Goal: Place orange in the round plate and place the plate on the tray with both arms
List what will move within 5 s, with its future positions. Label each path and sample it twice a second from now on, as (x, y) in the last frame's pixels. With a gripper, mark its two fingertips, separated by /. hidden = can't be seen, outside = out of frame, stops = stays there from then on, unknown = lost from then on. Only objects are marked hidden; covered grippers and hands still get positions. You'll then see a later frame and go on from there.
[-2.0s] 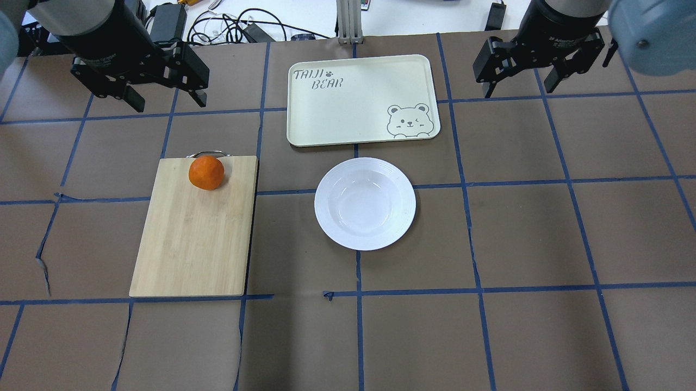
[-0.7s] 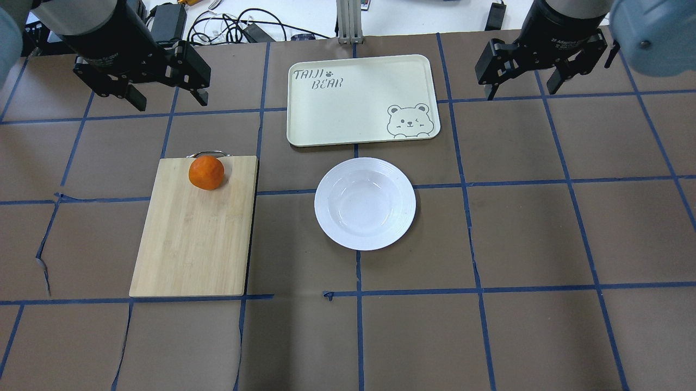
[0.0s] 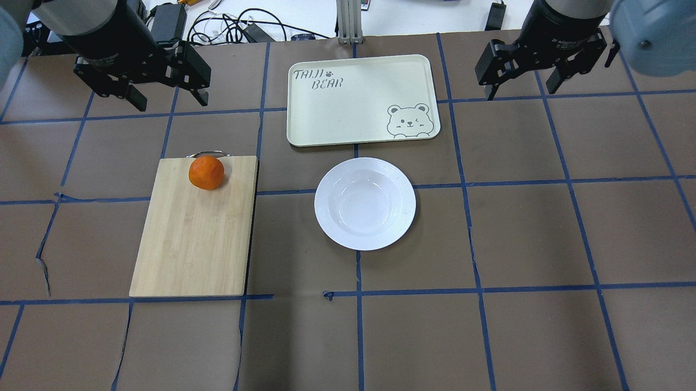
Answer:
orange: (207, 173) (207, 173) (207, 173) (207, 173) (203, 174) (216, 170) (233, 166) (281, 173) (352, 193) (374, 201) (382, 201)
robot's left gripper: (145, 108)/(202, 102) (151, 126)/(205, 121) (154, 170)/(201, 170) (172, 175)/(211, 180) (178, 172)/(215, 179) (188, 170)/(223, 176) (198, 165)/(227, 169) (274, 172)/(303, 170) (345, 199)/(375, 192) (337, 193)/(374, 184) (283, 147)/(326, 133)

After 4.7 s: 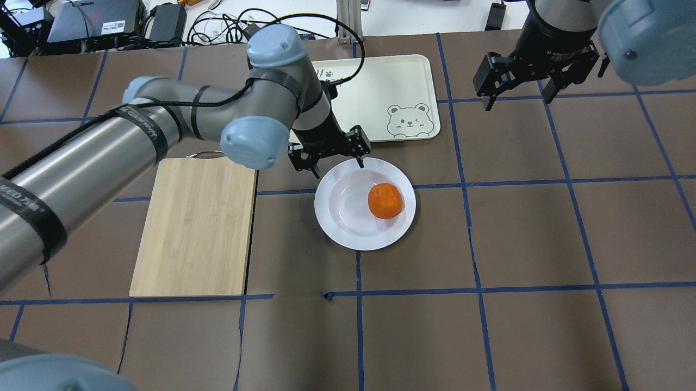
orange: (385, 201) (380, 202) (379, 203) (379, 204) (378, 204) (378, 204) (378, 204) (378, 204) (378, 204) (364, 200) (338, 182)
white round plate: (364, 203) (364, 203) (364, 203) (364, 203) (364, 203) (364, 203) (364, 203) (364, 203) (364, 203) (359, 201) (346, 191)
robot's left gripper: (321, 175)/(360, 164) (251, 133)/(299, 119) (205, 127)/(261, 118) (196, 139)/(253, 131) (192, 140)/(250, 131) (189, 127)/(246, 117) stops
robot's right gripper: (487, 106)/(542, 100) (488, 106)/(543, 100) (485, 115)/(539, 109) (470, 127)/(522, 124) (461, 120)/(511, 119) (446, 119)/(489, 121) (406, 145)/(441, 151) (392, 169)/(425, 175) (383, 182)/(411, 189) (381, 191)/(394, 195) (374, 189)/(378, 190)

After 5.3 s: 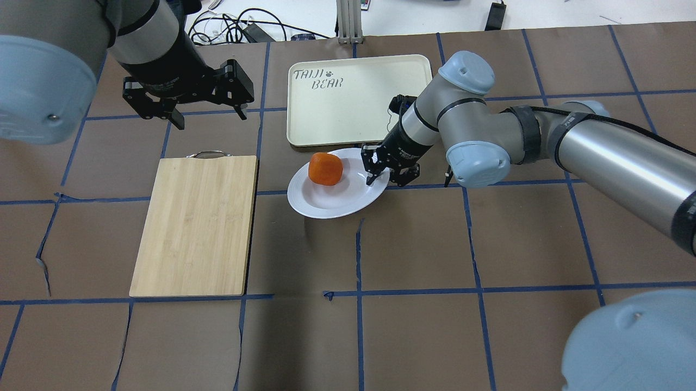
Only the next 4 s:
orange: (325, 169) (329, 123) (334, 77) (336, 70) (337, 80) (341, 88) (368, 96) stops
white round plate: (338, 184) (343, 136) (348, 89) (352, 79) (353, 85) (353, 92) stops
robot's right gripper: (369, 181)/(372, 182) (373, 140)/(376, 141) (379, 84)/(382, 85) (379, 77)/(381, 78) (380, 85)/(383, 86) (385, 78)/(403, 85) (424, 51)/(458, 61) (462, 52)/(508, 59) (476, 70)/(530, 69)

